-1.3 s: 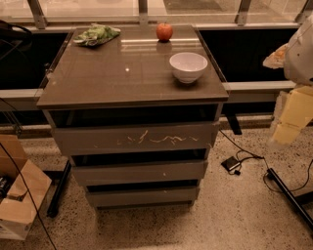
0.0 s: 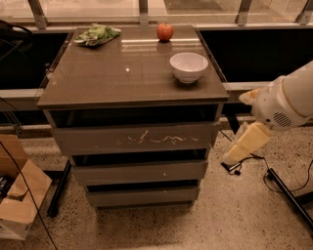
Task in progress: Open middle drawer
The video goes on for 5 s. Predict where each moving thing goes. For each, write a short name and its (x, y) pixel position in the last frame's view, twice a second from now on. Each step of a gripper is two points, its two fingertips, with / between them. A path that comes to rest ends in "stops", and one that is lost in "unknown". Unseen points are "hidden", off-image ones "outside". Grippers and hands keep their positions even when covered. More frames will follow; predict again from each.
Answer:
robot gripper: (224, 162)/(240, 98) (217, 170)/(228, 116) (206, 180)/(216, 131) (194, 197)/(203, 151) (187, 203)/(195, 161) (185, 201)/(191, 162) (181, 199)/(189, 161) (176, 194)/(188, 157) (173, 188)/(187, 154) (172, 182)/(185, 154) (173, 177)/(183, 158)

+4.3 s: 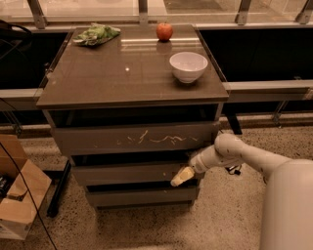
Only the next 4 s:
gray drawer: (139, 170) (139, 171) (139, 173) (139, 174) (139, 176) (139, 176) (139, 179) (139, 182) (139, 187)
robot gripper: (172, 184)/(186, 153) (173, 179)/(184, 157) (172, 179)/(182, 160) (171, 181)/(180, 164) (171, 184)/(178, 167) (172, 191)/(183, 163) (176, 194)/(183, 172) (180, 197)/(184, 182) (181, 205)/(184, 190)

